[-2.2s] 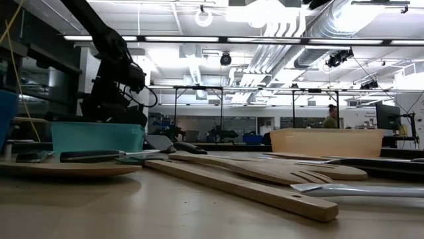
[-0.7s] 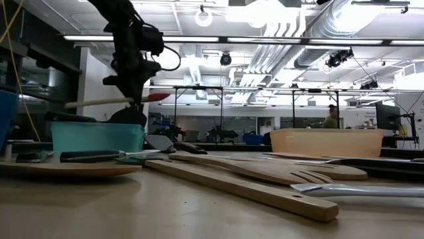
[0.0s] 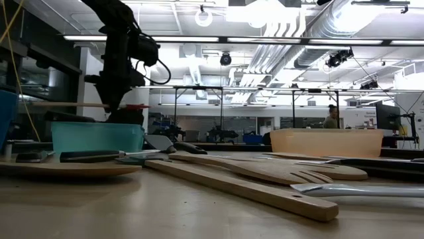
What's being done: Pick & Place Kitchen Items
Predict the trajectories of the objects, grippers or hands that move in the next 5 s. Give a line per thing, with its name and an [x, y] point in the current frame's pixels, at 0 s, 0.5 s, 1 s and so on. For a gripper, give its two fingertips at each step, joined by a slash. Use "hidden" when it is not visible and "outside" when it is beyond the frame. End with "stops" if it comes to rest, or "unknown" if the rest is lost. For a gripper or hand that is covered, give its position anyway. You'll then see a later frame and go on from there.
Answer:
red spatula with wooden handle: [90, 105] [87, 113] [85, 116] [82, 119] [79, 121] [79, 121] [79, 121] [79, 121] [54, 121] stops
dark turner with black handle: [172, 145] [172, 145] [172, 145] [172, 145] [172, 145] [172, 145] [172, 145] [172, 145] [170, 146] [176, 119] [167, 89]
teal plastic bin: [98, 138] [98, 138] [98, 138] [98, 138] [98, 138] [98, 138] [98, 138] [98, 138] [76, 138] stops
robot's left gripper: [107, 112]/[111, 112] [103, 119]/[107, 120] [102, 124]/[107, 127] [116, 110]/[121, 111] [157, 106]/[161, 104] [191, 99]/[190, 99] [190, 133]/[179, 136] [191, 147]/[175, 151] [187, 151]/[181, 153] [198, 117]/[195, 121] [196, 70]/[197, 72]
robot's right gripper: outside/[319, 4] outside/[319, 4] outside/[319, 4] outside/[320, 5] outside/[320, 5] outside/[320, 6] outside/[321, 7] [322, 1]/[326, 10] outside/[328, 8] outside/[329, 5] outside/[329, 5]

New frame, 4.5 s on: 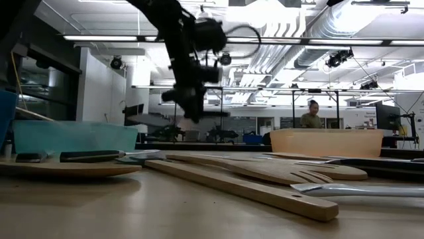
dark turner with black handle: [176, 119] [167, 89] [148, 79] [125, 83] [109, 87] [103, 92] [102, 96] [99, 97] [84, 114] [81, 125] [81, 125]
teal plastic bin: [76, 138] [76, 138] [76, 138] [76, 138] [76, 138] [80, 138] [85, 138] stops
robot's left gripper: [198, 117]/[195, 121] [196, 70]/[197, 72] [160, 50]/[165, 50] [122, 52]/[129, 51] [98, 65]/[105, 63] [87, 68]/[94, 66] [86, 76]/[95, 71] [97, 81]/[110, 73] [113, 85]/[125, 76] [125, 73]/[138, 68] [137, 72]/[146, 73]
robot's right gripper: outside/[329, 5] outside/[329, 5] outside/[328, 5] outside/[329, 5] [329, 23]/[333, 28] [321, 17]/[327, 24] stops

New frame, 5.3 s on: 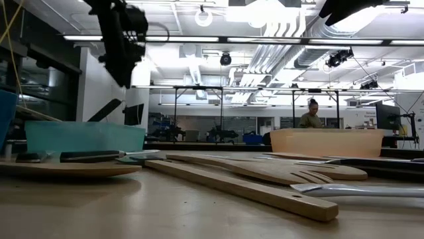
robot's left gripper: [121, 86]/[127, 88] [111, 97]/[118, 100] [113, 95]/[119, 99] [114, 88]/[118, 94] [114, 79]/[117, 87] [98, 91]/[100, 103] [102, 92]/[105, 104] [97, 91]/[99, 103] [96, 93]/[99, 106] [90, 101]/[92, 107] [93, 107]/[93, 107]

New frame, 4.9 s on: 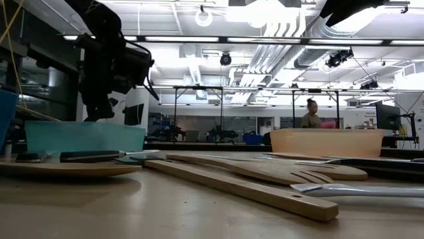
robot's left gripper: [92, 108]/[92, 108] [102, 104]/[102, 104] [116, 97]/[116, 97] [111, 84]/[114, 90] [99, 82]/[102, 93] [108, 80]/[115, 90] [103, 89]/[112, 100] [92, 96]/[103, 108] [93, 104]/[104, 114] [90, 112]/[97, 118] [97, 112]/[97, 112]
robot's right gripper: [322, 17]/[328, 25] [322, 17]/[328, 25] [322, 17]/[328, 25] [326, 20]/[330, 27] [331, 27]/[336, 30] stops

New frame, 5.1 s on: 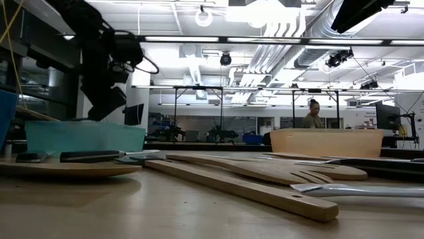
dark turner with black handle: [86, 118] [105, 94] [123, 78] [109, 87] [99, 100] [91, 112] [89, 119] [87, 121] [92, 122] [90, 123] [95, 122]
robot's left gripper: [99, 108]/[99, 108] [118, 85]/[118, 85] [128, 75]/[128, 75] [104, 88]/[104, 88] [90, 98]/[90, 98] [86, 111]/[86, 111] [84, 113]/[80, 114] [85, 115]/[85, 116] [94, 115]/[93, 115] [94, 117]/[87, 119] [97, 110]/[84, 114]

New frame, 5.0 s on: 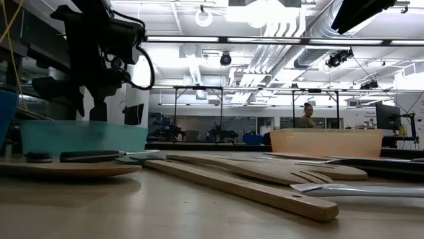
dark turner with black handle: [95, 122] [98, 125] [99, 126] [95, 129] [87, 133] stops
robot's left gripper: [97, 110]/[84, 114] [110, 92]/[98, 96] [110, 97]/[110, 98] [115, 110]/[115, 110] [110, 121]/[110, 121] [154, 84]/[154, 84] [188, 52]/[188, 52] [187, 56]/[187, 56] [188, 56]/[188, 56] [187, 60]/[187, 60] [187, 64]/[187, 64]
robot's right gripper: [334, 28]/[339, 32] [334, 29]/[340, 32] [333, 28]/[339, 32] [332, 27]/[339, 32] [332, 27]/[339, 32] [339, 48]/[348, 54] [403, 84]/[412, 93] outside outside outside outside

